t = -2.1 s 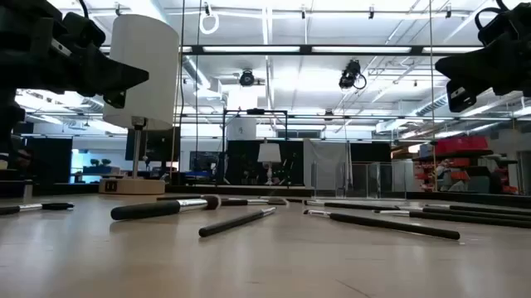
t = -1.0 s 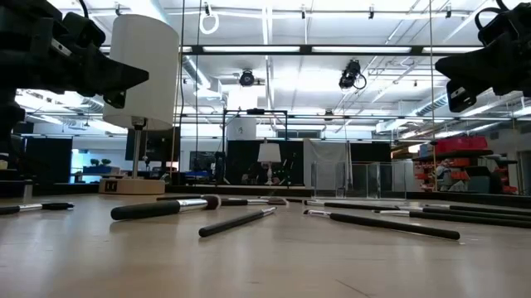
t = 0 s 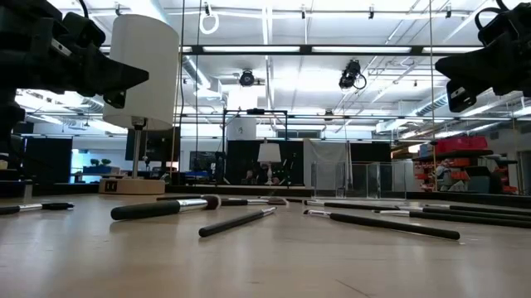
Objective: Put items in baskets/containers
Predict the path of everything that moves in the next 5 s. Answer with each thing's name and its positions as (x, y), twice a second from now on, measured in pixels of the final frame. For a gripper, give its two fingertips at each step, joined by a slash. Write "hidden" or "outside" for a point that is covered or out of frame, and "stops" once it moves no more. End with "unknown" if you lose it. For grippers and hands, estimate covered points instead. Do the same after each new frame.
robot's right gripper: (432, 65)/(430, 67) (435, 28)/(432, 30) (420, 91)/(419, 93) (424, 155)/(424, 157) (436, 197)/(440, 196) (432, 209)/(436, 208) (434, 212)/(435, 211) (419, 201)/(419, 201) (399, 177)/(399, 177) (412, 193)/(412, 194) (437, 215)/(435, 213)

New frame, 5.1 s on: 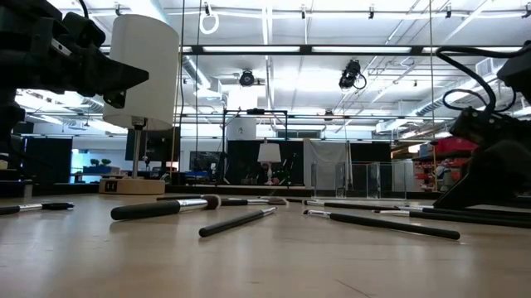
thin black makeup brush: (471, 209) (471, 209) (457, 201) (439, 191) (408, 156) (358, 83) (333, 17) (330, 2) (332, 24) (329, 60) (323, 95)
robot's left gripper: (141, 74)/(141, 74) (142, 74)/(141, 74) (142, 74)/(141, 74) (152, 76)/(152, 76) (179, 92)/(179, 91) (250, 66)/(243, 59) (299, 2)/outside outside outside (323, 38)/(324, 37) (313, 74)/(314, 74)
robot's right gripper: (438, 217)/(437, 215) (438, 218)/(439, 217) (436, 214)/(436, 214) (414, 197)/(414, 196) (370, 149)/(370, 149) (327, 63)/(327, 63) outside outside (306, 3)/(306, 7) (366, 43)/(376, 42) (366, 81)/(374, 82)

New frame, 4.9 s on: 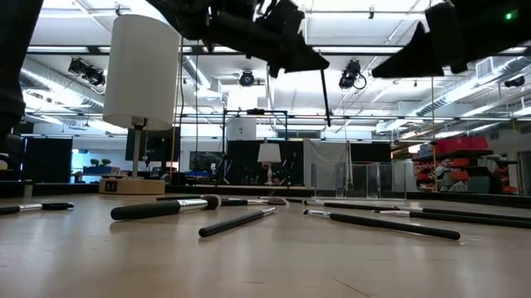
thin black makeup brush: (324, 86) (320, 131) (314, 152) (321, 152) (327, 163) (324, 166) (320, 171) stops
robot's left gripper: (319, 66)/(320, 65) (317, 111)/(318, 110) (313, 131)/(314, 131) (316, 131)/(318, 130) (322, 141)/(324, 141) (318, 146)/(322, 144) (312, 137)/(318, 133) (281, 111)/(283, 108) (244, 129)/(244, 127) (249, 114)/(249, 111) (251, 107)/(251, 103)
robot's right gripper: (367, 75)/(375, 76) (360, 90)/(369, 89) (359, 90)/(368, 90) (359, 90)/(368, 90) (359, 89)/(367, 89) (359, 89)/(367, 89) (359, 89)/(367, 89) (362, 69)/(367, 76) (346, 136)/(351, 141) (320, 198)/(327, 196) (320, 217)/(323, 216)

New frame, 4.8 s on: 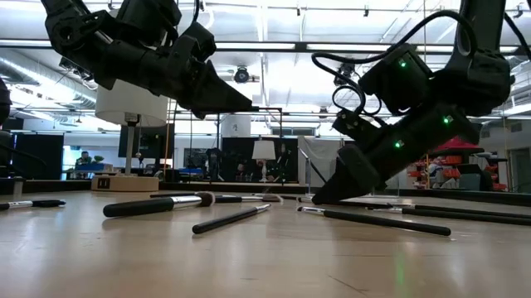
black makeup brush with silver ferrule: (345, 203) (346, 203) (351, 201) (332, 104) (327, 30) hidden hidden hidden (340, 0) (350, 0) (360, 0)
long black makeup brush: (460, 211) (480, 214) (473, 214) (468, 214) stops
robot's left gripper: (251, 108)/(251, 105) (251, 106)/(251, 103) (251, 106)/(251, 103) (255, 91)/(254, 88) (300, 48)/(299, 43) outside outside outside outside outside outside
robot's right gripper: (317, 207)/(322, 205) (326, 219)/(326, 218) (317, 196)/(318, 195) (301, 67)/(301, 68) outside outside outside outside outside outside outside

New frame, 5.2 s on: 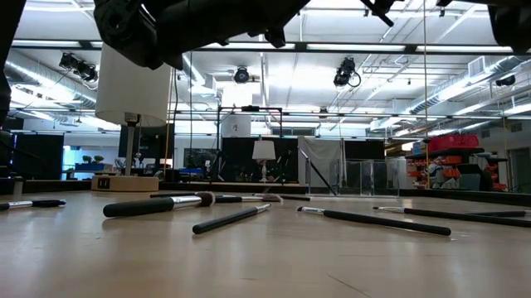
black makeup brush with silver ferrule: (363, 0) hidden hidden hidden hidden hidden hidden hidden hidden hidden (339, 9)
robot's left gripper: outside outside outside outside outside outside outside outside outside outside (336, 37)/(336, 36)

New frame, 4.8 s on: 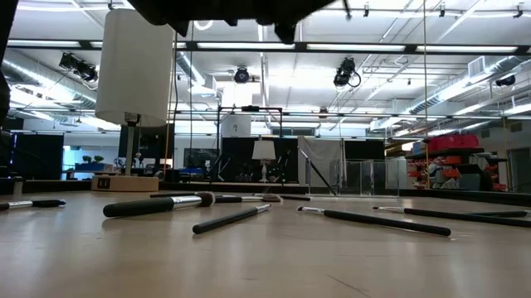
black makeup brush with silver ferrule: (344, 0) (330, 23) (315, 46) (316, 47) (316, 48) (325, 53) (355, 73) (381, 114) (377, 142) (373, 153) (373, 159)
robot's left gripper: outside (323, 67)/(323, 66) (319, 75)/(319, 74) (317, 78)/(318, 78) (317, 78)/(318, 78) (319, 77)/(319, 76) (318, 78)/(324, 72) stops
robot's right gripper: outside outside (308, 30)/(316, 38) (318, 25)/(324, 35) (311, 24)/(319, 32) (313, 27)/(314, 28) (354, 60)/(354, 61) (378, 111)/(378, 111) (373, 146)/(374, 147) (371, 153)/(373, 154) (370, 156)/(373, 157)

